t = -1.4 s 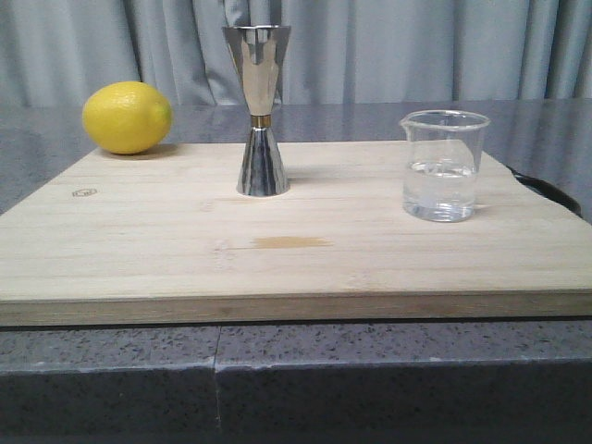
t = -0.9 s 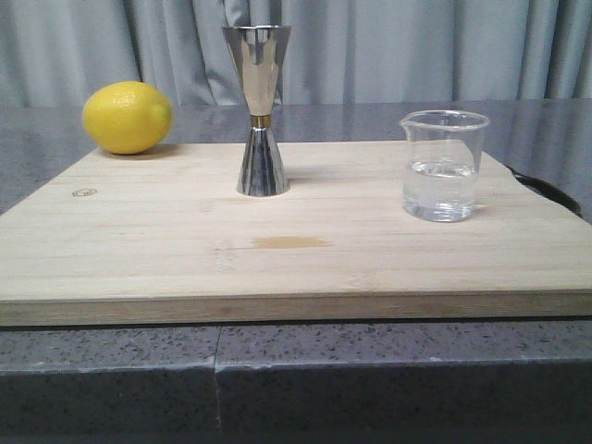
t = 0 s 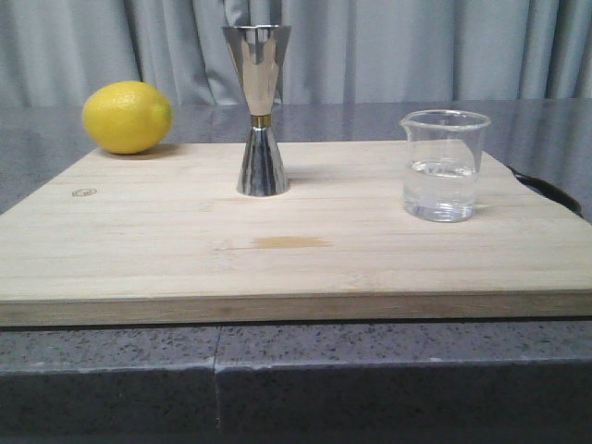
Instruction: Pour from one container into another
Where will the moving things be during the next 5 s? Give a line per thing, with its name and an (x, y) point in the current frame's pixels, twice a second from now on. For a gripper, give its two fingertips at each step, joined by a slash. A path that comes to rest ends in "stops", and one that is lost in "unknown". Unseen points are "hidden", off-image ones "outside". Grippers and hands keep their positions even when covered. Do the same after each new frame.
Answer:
steel double-cone jigger: (260, 110) (260, 110) (260, 110) (260, 110) (260, 110) (260, 110) (260, 110) (260, 110) (260, 110) (262, 108) (264, 95)
robot's left gripper: outside outside outside outside outside/(0, 26) (82, 97)/(112, 97) (183, 113)/(192, 116) (265, 113)/(276, 120) (290, 133)/(297, 139) (294, 128)/(297, 132) (298, 108)/(301, 109)
robot's right gripper: outside outside outside outside outside outside outside outside outside (562, 146)/outside (499, 175)/(536, 162)

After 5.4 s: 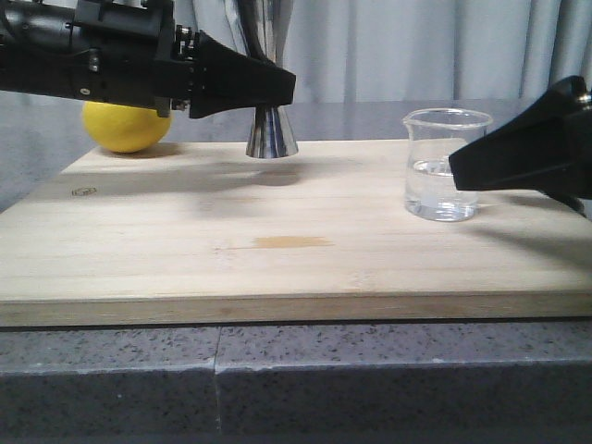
steel double-cone jigger: (266, 68) (266, 69) (266, 69) (266, 69) (270, 71) (287, 78) (304, 85) (329, 92) (334, 93) (334, 93) (334, 88)
small clear glass beaker: (443, 165) (443, 165) (443, 165) (438, 158) (431, 138) (424, 75) (417, 13) (401, 0) hidden hidden hidden
robot's left gripper: (301, 91)/(304, 92) (301, 91)/(303, 92) (301, 91)/(303, 92) (301, 92)/(303, 93) (301, 92)/(303, 93) (300, 99)/(303, 99) (336, 110)/(339, 111) (365, 115)/(368, 116) (367, 116)/(370, 117) (367, 116)/(370, 117) (368, 106)/(372, 106)
robot's right gripper: (451, 179)/(488, 167) (415, 185)/(447, 173) (407, 189)/(437, 176) (409, 184)/(433, 174) (397, 172)/(419, 164) (391, 67)/(412, 58) outside outside outside outside outside

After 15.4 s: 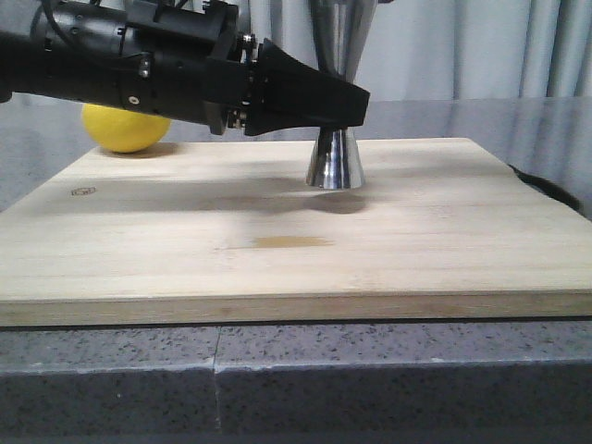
robot's right gripper: outside outside outside outside outside outside outside outside outside outside (451, 31)/(473, 25)

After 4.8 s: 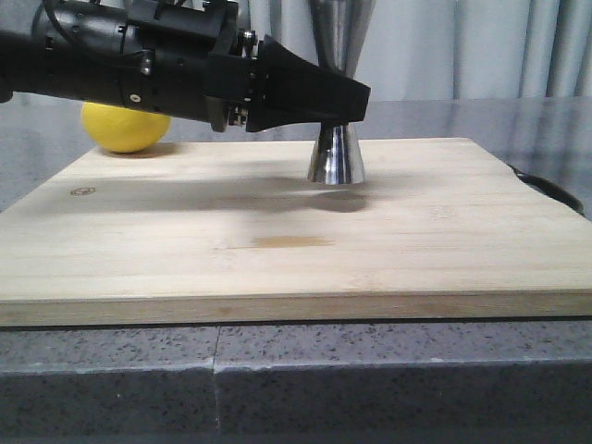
steel double-cone jigger: (339, 85) (339, 85) (339, 85) (339, 85) (339, 85) (339, 85) (339, 85) (337, 85) (300, 89) (290, 102) (290, 105)
small clear glass beaker: hidden (461, 55) (459, 133) (457, 148) (456, 153) (455, 153) (453, 153) (452, 149) stops
robot's left gripper: (372, 106)/(376, 106) (372, 106)/(376, 106) (372, 106)/(376, 106) (372, 106)/(376, 106) (372, 106)/(376, 106) (372, 106)/(376, 106) (372, 106)/(376, 106) (372, 107)/(376, 106) (323, 110)/(326, 110) (321, 126)/(323, 128) (322, 120)/(324, 123)
robot's right gripper: outside (437, 81)/(456, 73) (433, 157)/(448, 150) (431, 174)/(442, 163) (430, 176)/(438, 165) (429, 176)/(437, 165) (424, 167)/(436, 155) (409, 42)/(427, 38) outside stops

